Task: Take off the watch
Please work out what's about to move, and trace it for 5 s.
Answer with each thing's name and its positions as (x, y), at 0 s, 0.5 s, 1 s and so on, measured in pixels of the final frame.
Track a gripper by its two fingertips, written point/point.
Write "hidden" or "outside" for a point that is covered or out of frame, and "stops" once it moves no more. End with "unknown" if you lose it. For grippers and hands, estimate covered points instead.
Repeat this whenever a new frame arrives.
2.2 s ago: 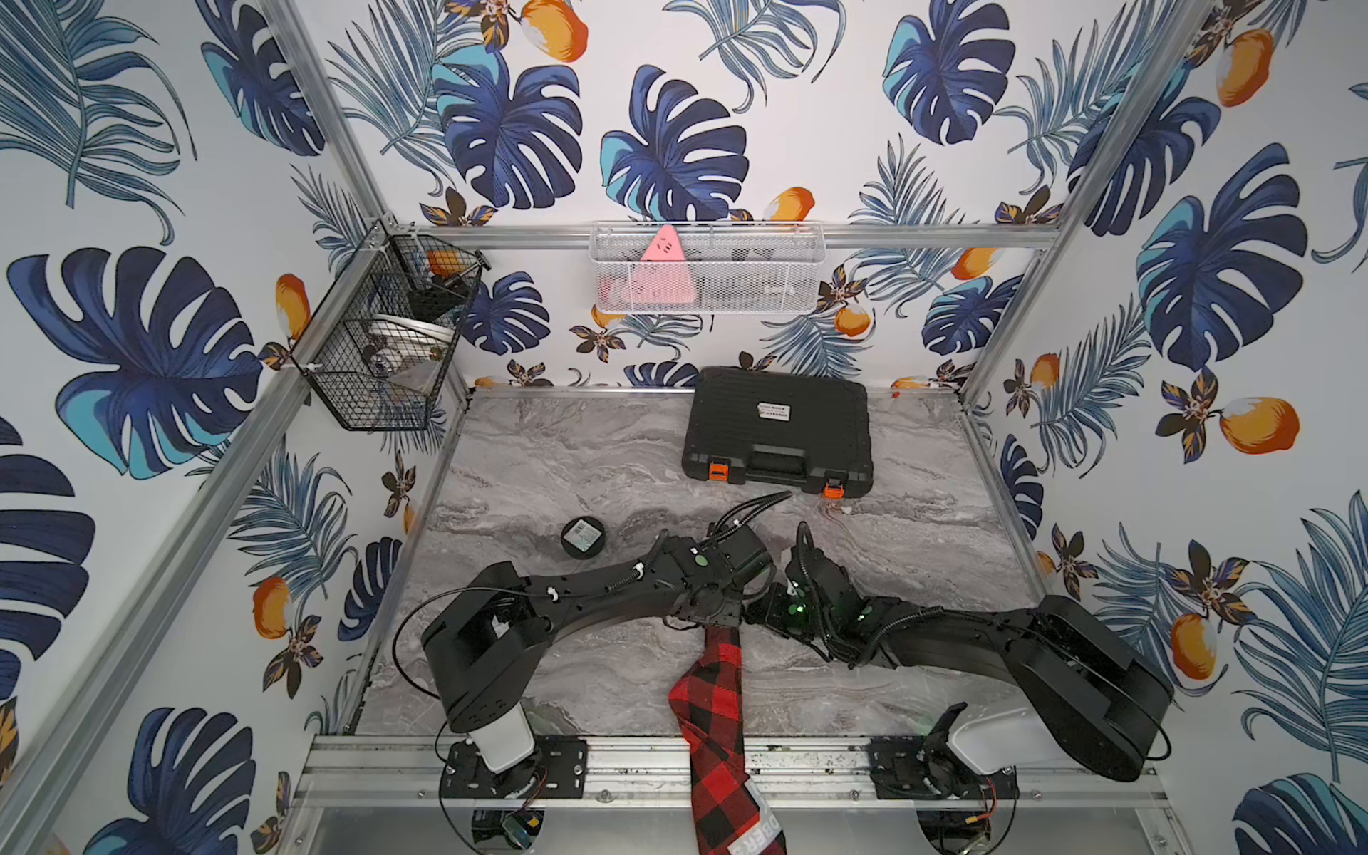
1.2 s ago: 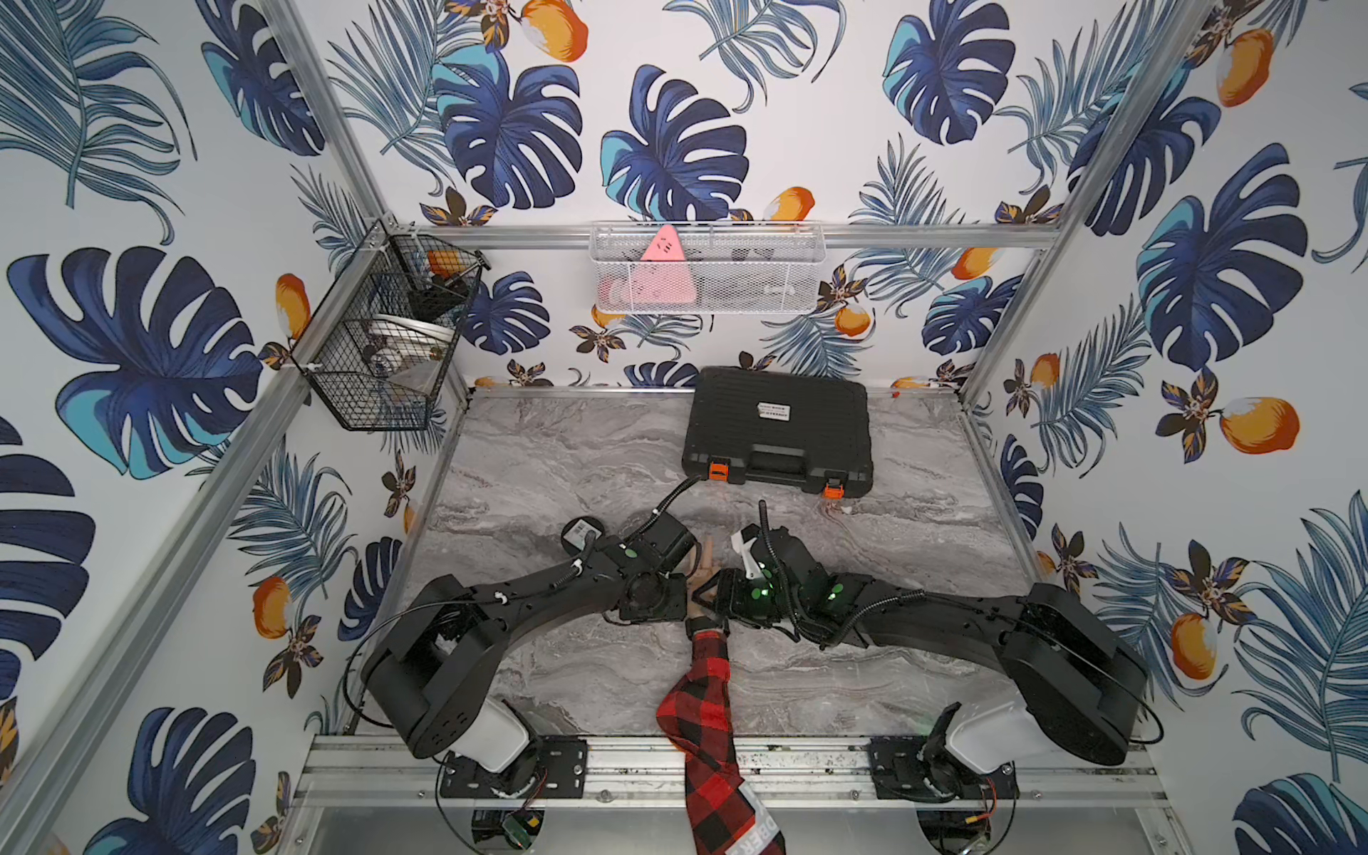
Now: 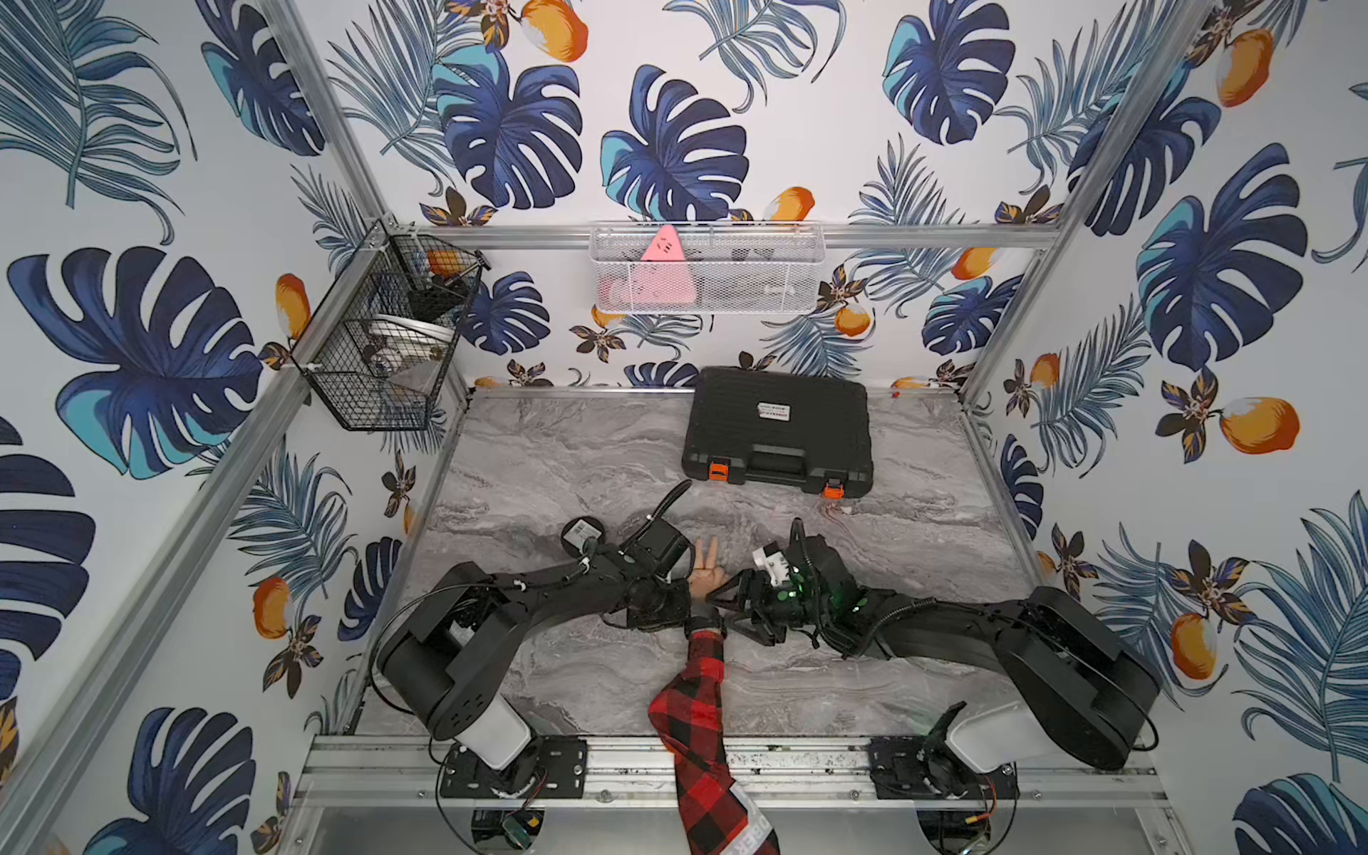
robot's left gripper: (676, 622)/(687, 620) (673, 620)/(681, 619) (678, 618)/(688, 616) (676, 577)/(696, 578) (720, 560)/(735, 584) (739, 594)/(742, 622) (731, 606)/(731, 626) (726, 603)/(726, 620) stops
robot's right gripper: (706, 599)/(723, 622) (698, 587)/(706, 613) (704, 571)/(707, 593) (743, 556)/(758, 571) (793, 536)/(809, 552) (813, 530)/(827, 547) (815, 535)/(829, 552) (815, 535)/(828, 552) (815, 537)/(828, 553) (773, 582)/(791, 582) (739, 618)/(753, 606)

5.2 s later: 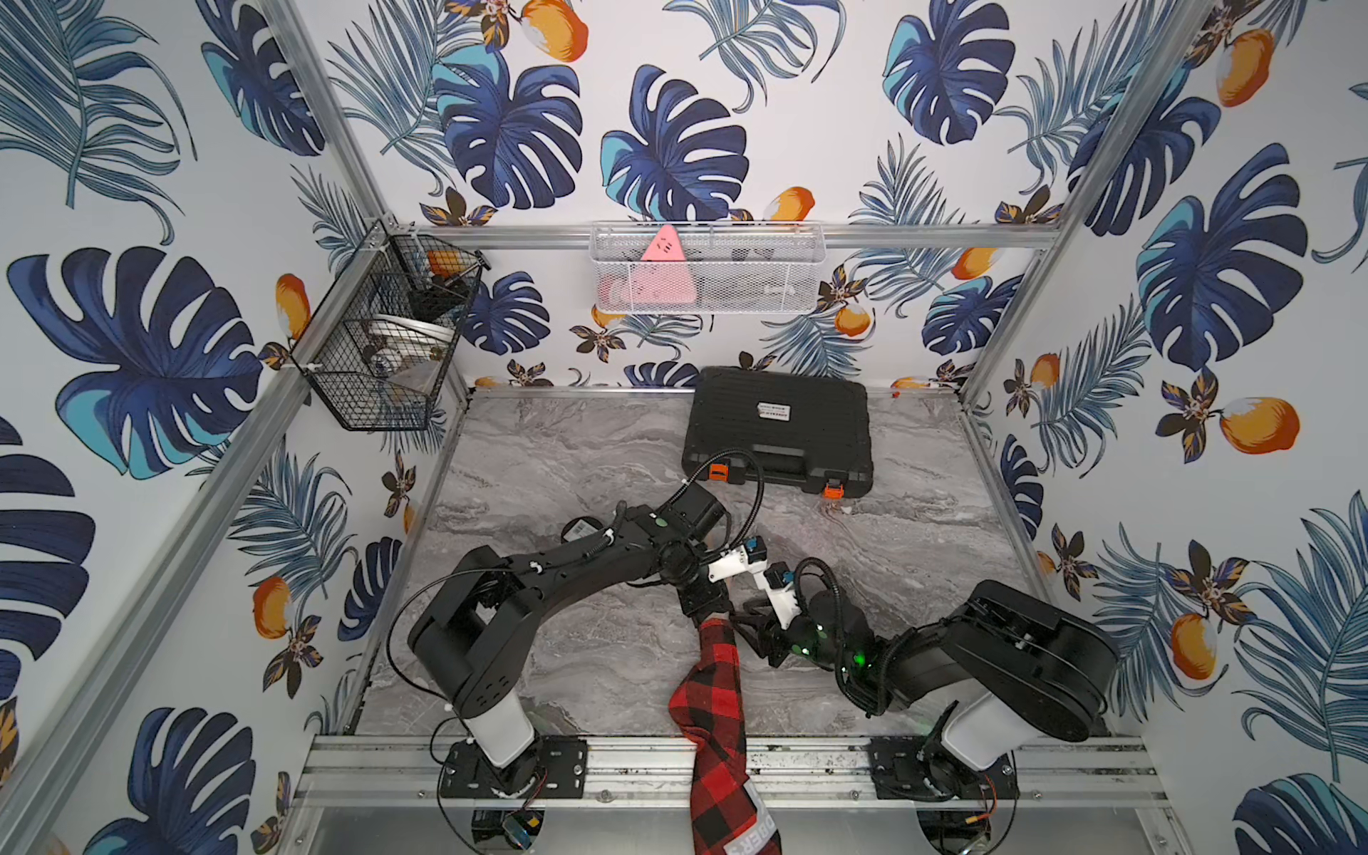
robot's left gripper: (723, 598)/(727, 609) (725, 597)/(729, 608) (726, 592)/(730, 604) (721, 587)/(726, 598) (718, 585)/(722, 597) (714, 585)/(719, 596) (708, 588)/(713, 600) (694, 588)/(702, 604) (716, 569)/(725, 588) stops
robot's right gripper: (730, 620)/(744, 607) (727, 614)/(737, 604) (731, 604)/(732, 603) (734, 598)/(735, 597) (735, 598)/(736, 597) (735, 598)/(736, 598) (738, 601)/(738, 600) (758, 608)/(759, 608) (738, 593)/(739, 593) stops

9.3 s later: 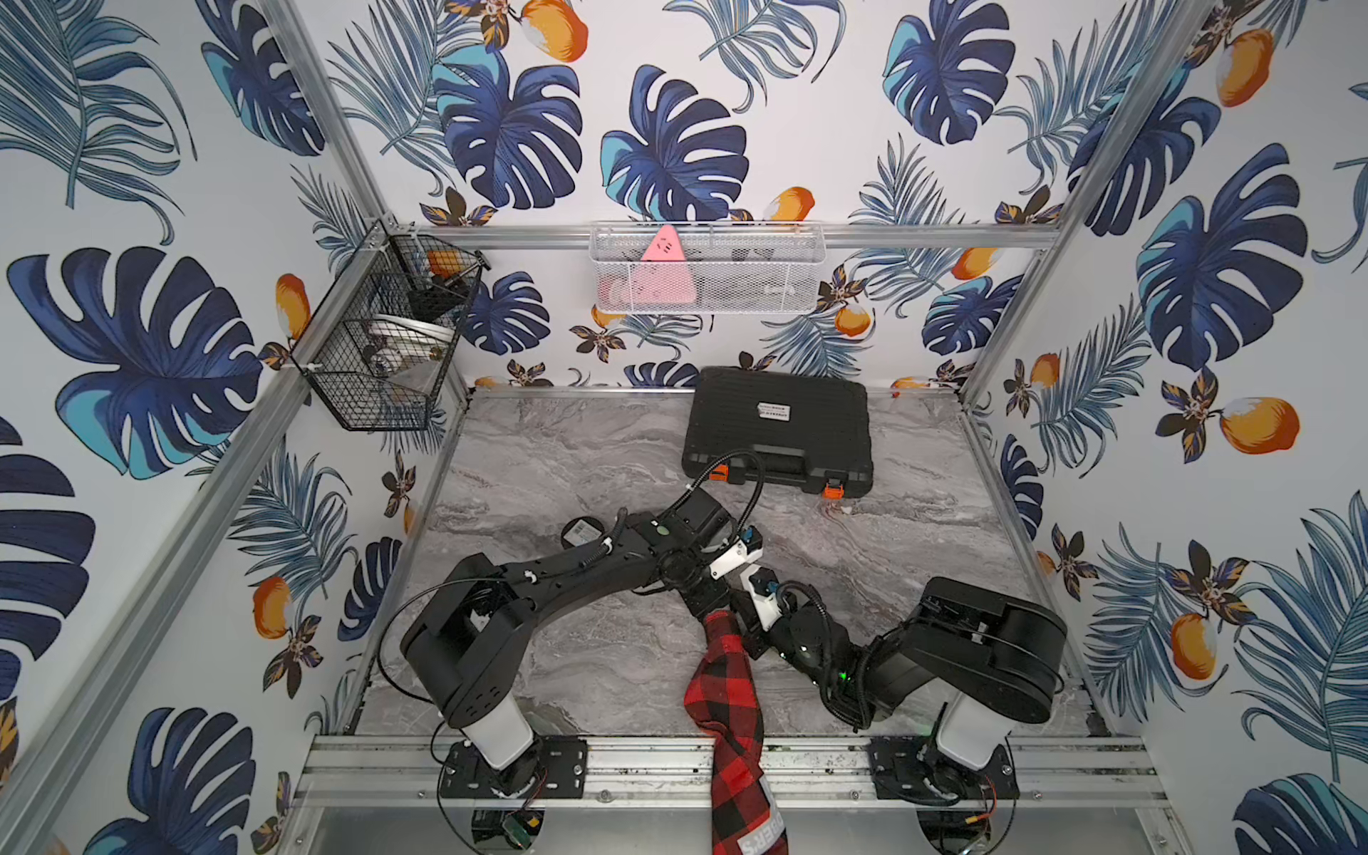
black wristwatch: (714, 601) (722, 595) (726, 587) (727, 582) (728, 581) (727, 586) (722, 592) (712, 596) (664, 582) (623, 570) (612, 571)
robot's left gripper: (718, 593)/(725, 604) (717, 592)/(723, 603) (711, 596)/(718, 607) (693, 596)/(705, 610) (692, 585)/(716, 593) (688, 597)/(711, 601) (703, 601)/(706, 602) (703, 596)/(706, 596) (636, 566)/(639, 566) (593, 566)/(597, 565) (571, 543)/(607, 542)
robot's right gripper: (731, 592)/(732, 591) (743, 589)/(744, 588) (746, 590)/(748, 589) (750, 585)/(755, 583) (732, 563)/(764, 560) (732, 607)/(772, 611) (718, 620)/(753, 624) (724, 617)/(734, 619) (742, 615)/(756, 618) (741, 617)/(763, 622) (744, 590)/(784, 601)

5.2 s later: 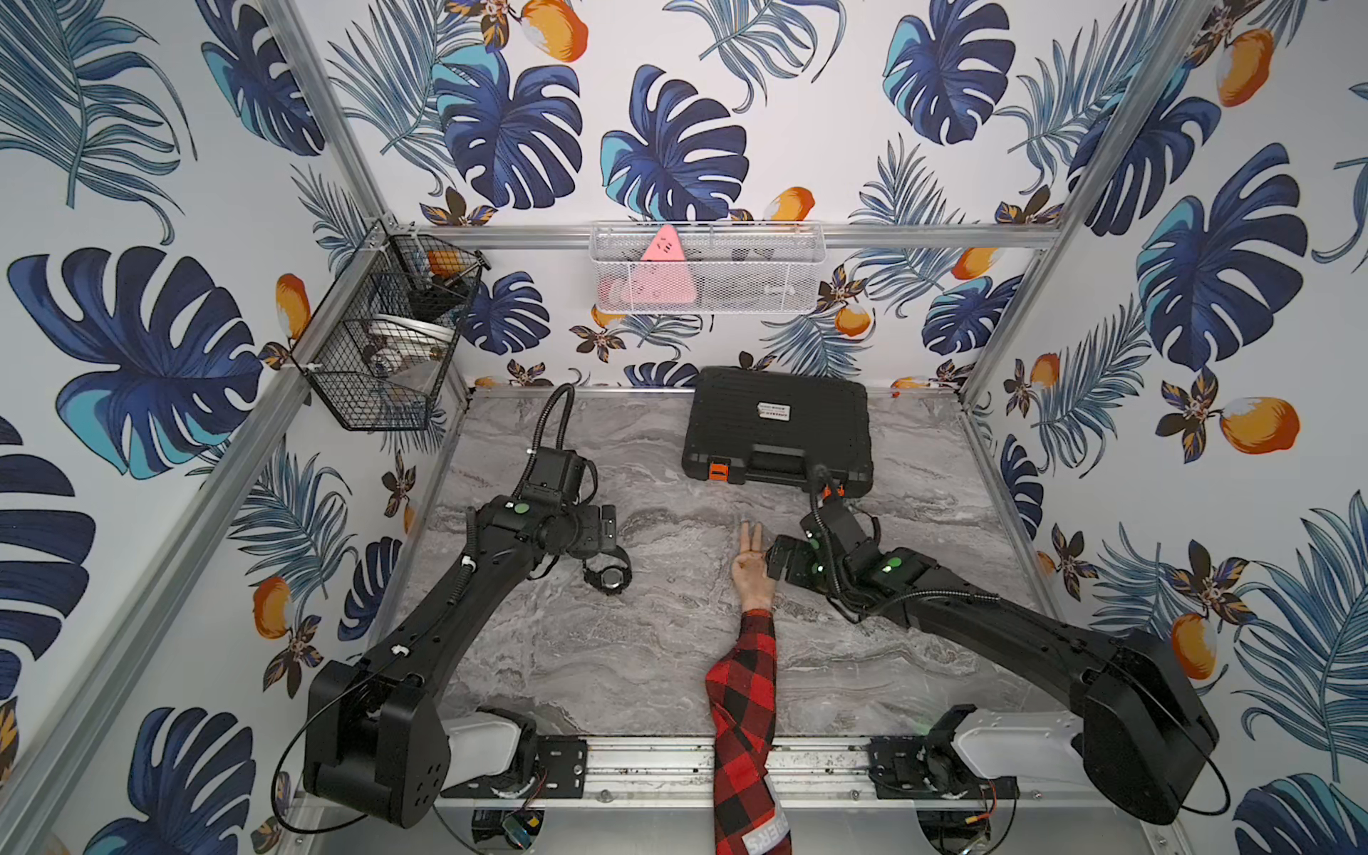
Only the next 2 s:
robot's left gripper: (553, 530)/(609, 529) (505, 512)/(561, 504) (511, 544)/(565, 535) (537, 515)/(590, 514) (537, 514)/(590, 513)
robot's right gripper: (769, 555)/(818, 571) (873, 529)/(927, 543) (908, 529)/(961, 551) (892, 527)/(940, 543) (886, 502)/(935, 515)

